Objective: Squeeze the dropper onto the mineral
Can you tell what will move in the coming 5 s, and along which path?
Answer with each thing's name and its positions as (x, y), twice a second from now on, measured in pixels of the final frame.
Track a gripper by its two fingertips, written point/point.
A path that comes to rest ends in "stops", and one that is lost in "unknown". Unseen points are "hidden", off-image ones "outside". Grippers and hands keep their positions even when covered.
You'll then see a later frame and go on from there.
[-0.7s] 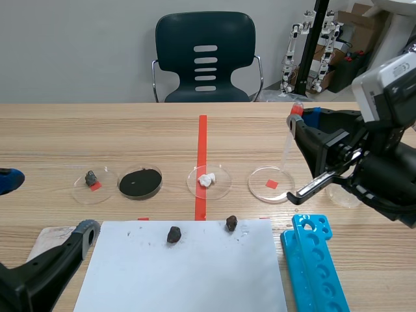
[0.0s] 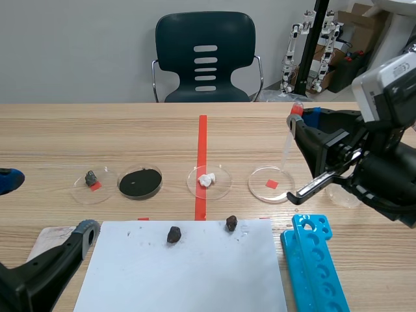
clear plastic dropper with red band: (291, 130) (282, 117) (272, 105) (259, 113) (256, 113) (244, 115) (221, 125) (212, 129) stops
robot's right gripper: (295, 120)/(301, 117) (295, 115)/(301, 112) (279, 79)/(285, 75) (257, 103)/(263, 101) (263, 104)/(268, 102) (238, 98)/(243, 96) (215, 110)/(220, 108) (211, 123)/(216, 120) (211, 120)/(216, 117) stops

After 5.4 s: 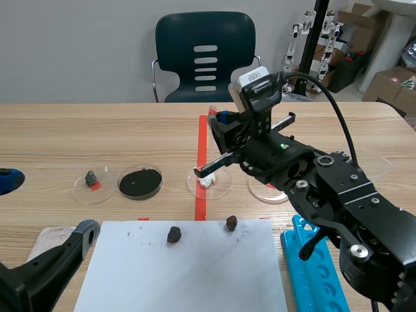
clear plastic dropper with red band: (212, 129) (212, 129) (212, 129) (217, 128) (228, 128) (239, 133) (248, 146) stops
robot's right gripper: (213, 119)/(214, 118) (213, 119)/(214, 118) (213, 119)/(214, 118) (213, 121)/(214, 121) (223, 103)/(225, 102) (239, 118)/(241, 117) (251, 133)/(252, 132) stops

